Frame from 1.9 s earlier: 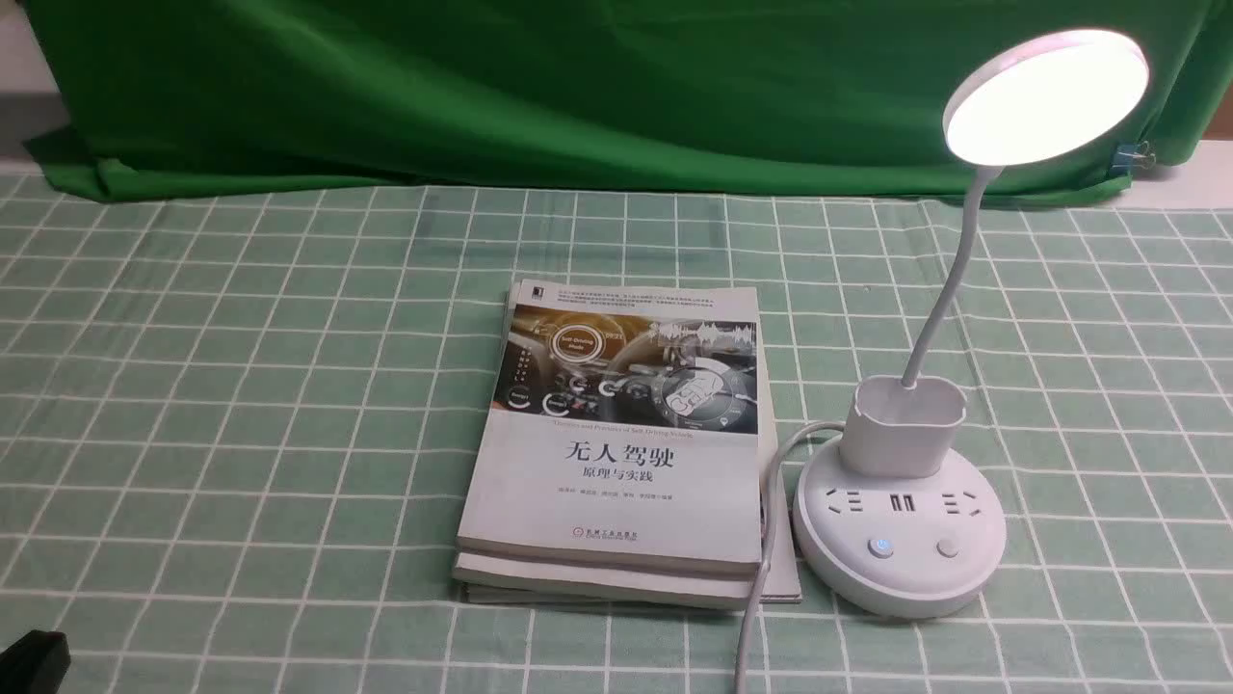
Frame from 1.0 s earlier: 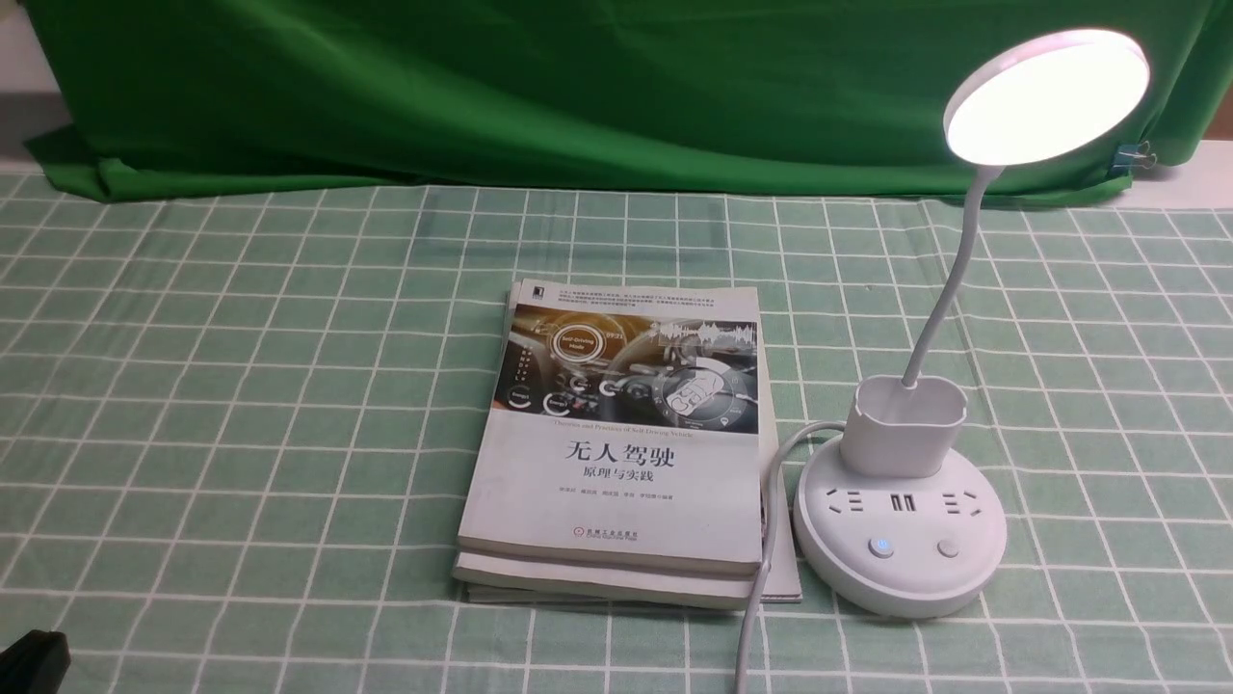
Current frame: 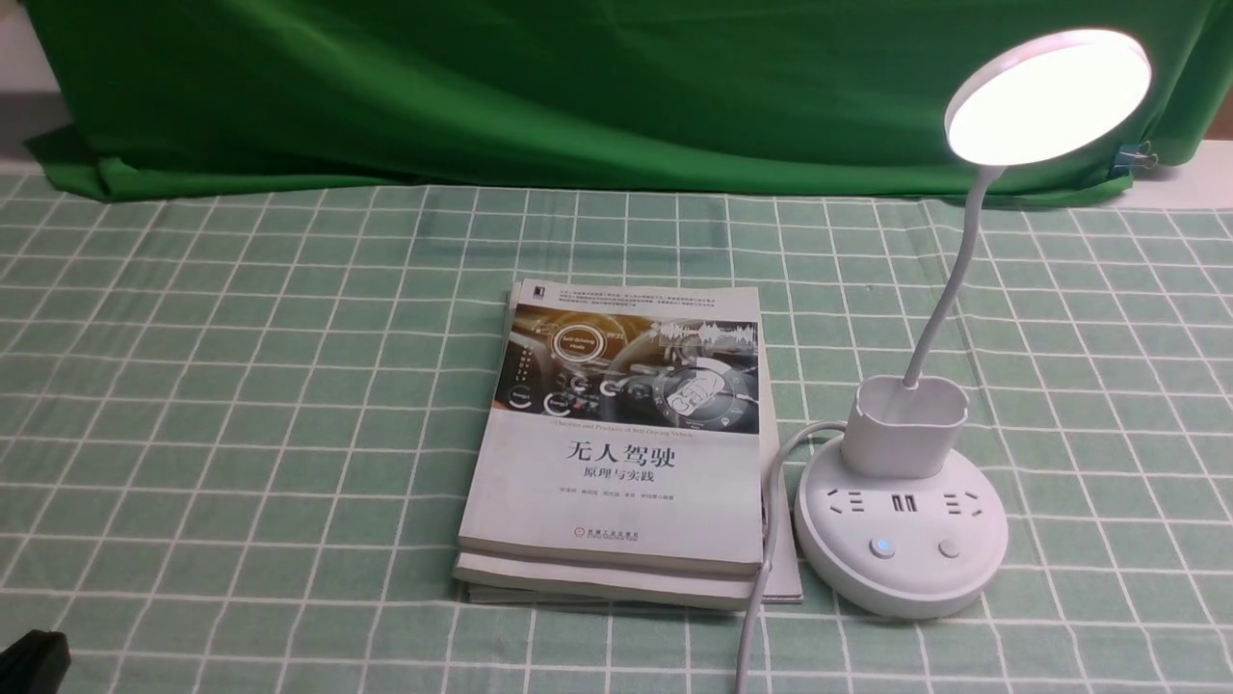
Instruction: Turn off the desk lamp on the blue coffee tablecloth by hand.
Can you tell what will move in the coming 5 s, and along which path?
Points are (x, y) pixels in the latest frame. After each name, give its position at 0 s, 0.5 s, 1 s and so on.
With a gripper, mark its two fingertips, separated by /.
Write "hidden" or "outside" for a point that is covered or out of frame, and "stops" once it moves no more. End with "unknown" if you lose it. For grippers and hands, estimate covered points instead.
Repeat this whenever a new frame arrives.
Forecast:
robot's right gripper: outside outside (1047, 543)/(1053, 542) (948, 552)/(953, 551) (947, 530)/(952, 529) (934, 526)/(939, 525) (945, 514)/(950, 513) (944, 545)/(949, 544) (948, 513)/(953, 512) (942, 536)/(947, 536) (950, 504)/(956, 503)

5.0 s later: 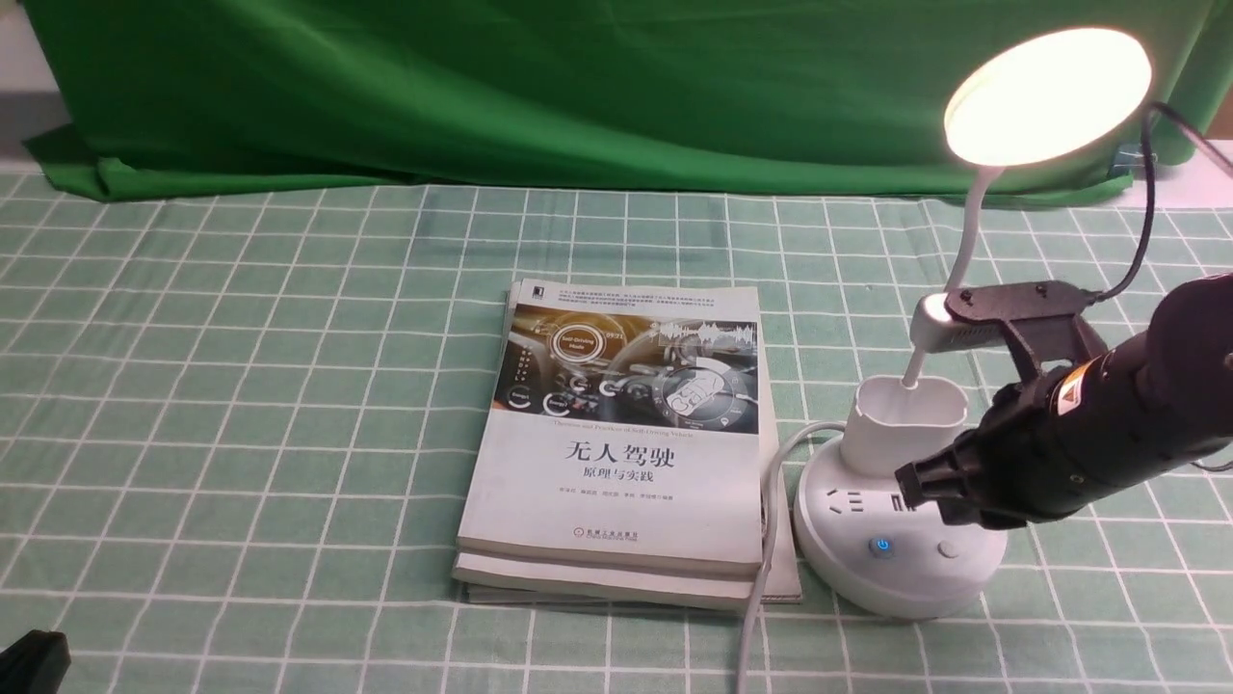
robot's right gripper: (950, 504)/(956, 503) (939, 531)/(944, 530) (1013, 473)/(1018, 472) (1172, 587)/(1181, 585) (1197, 625)/(1228, 625) outside outside outside outside stops

